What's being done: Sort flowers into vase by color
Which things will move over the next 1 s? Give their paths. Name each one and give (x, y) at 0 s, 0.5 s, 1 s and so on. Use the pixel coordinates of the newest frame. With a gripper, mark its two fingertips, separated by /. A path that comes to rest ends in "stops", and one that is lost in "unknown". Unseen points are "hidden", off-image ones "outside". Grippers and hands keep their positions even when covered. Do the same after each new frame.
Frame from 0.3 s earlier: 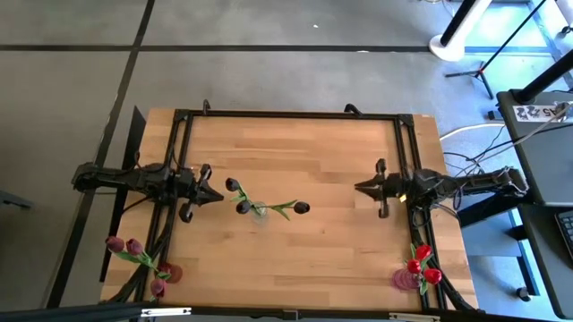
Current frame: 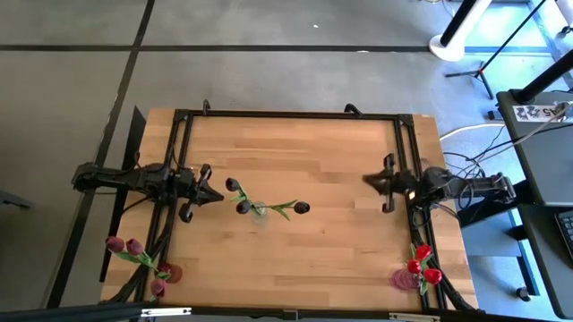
robot's right gripper: (363, 176)/(363, 174) (365, 205)/(364, 203) (365, 208)/(364, 206)

